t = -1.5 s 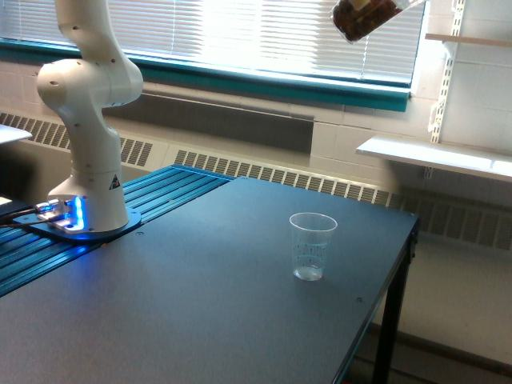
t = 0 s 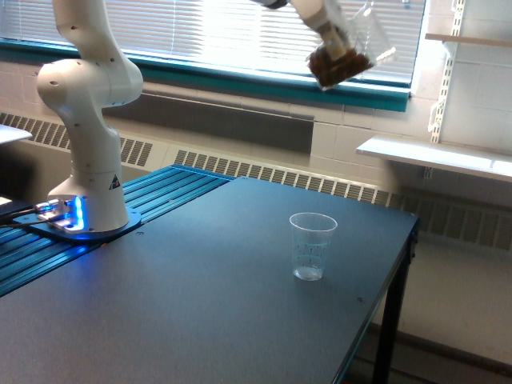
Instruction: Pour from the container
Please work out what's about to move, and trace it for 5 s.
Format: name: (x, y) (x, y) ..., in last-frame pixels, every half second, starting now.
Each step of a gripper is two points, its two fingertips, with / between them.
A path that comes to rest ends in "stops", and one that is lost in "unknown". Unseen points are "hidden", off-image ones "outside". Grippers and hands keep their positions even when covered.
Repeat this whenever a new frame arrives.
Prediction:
clear plastic container: (352, 50) (331, 90) (312, 118) (298, 138) (292, 151) (285, 162) (279, 173) (277, 180) stops
brown beans: (338, 66) (317, 103) (300, 130) (286, 150) (282, 162) (275, 173) (271, 183) (270, 188) (274, 188) (275, 194) (284, 209)
gripper: (343, 61)/(344, 62) (322, 100)/(323, 100) (307, 126)/(308, 126) (294, 144)/(295, 144) (290, 156)/(290, 156) (282, 167)/(282, 168) (275, 176)/(276, 176) (273, 182)/(273, 182) (277, 180)/(276, 180) (272, 183)/(272, 183) (274, 183)/(273, 183)

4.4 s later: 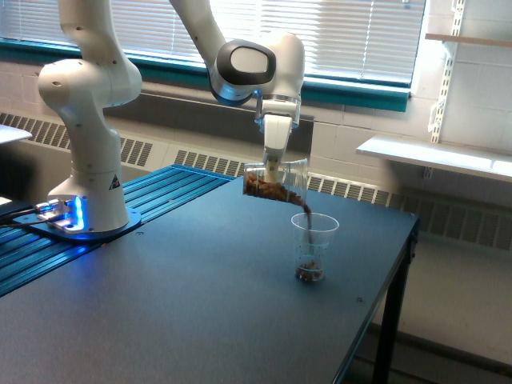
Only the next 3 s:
brown beans: (274, 191) (282, 206) (290, 221) (298, 235) (303, 244) (308, 254) (310, 259)

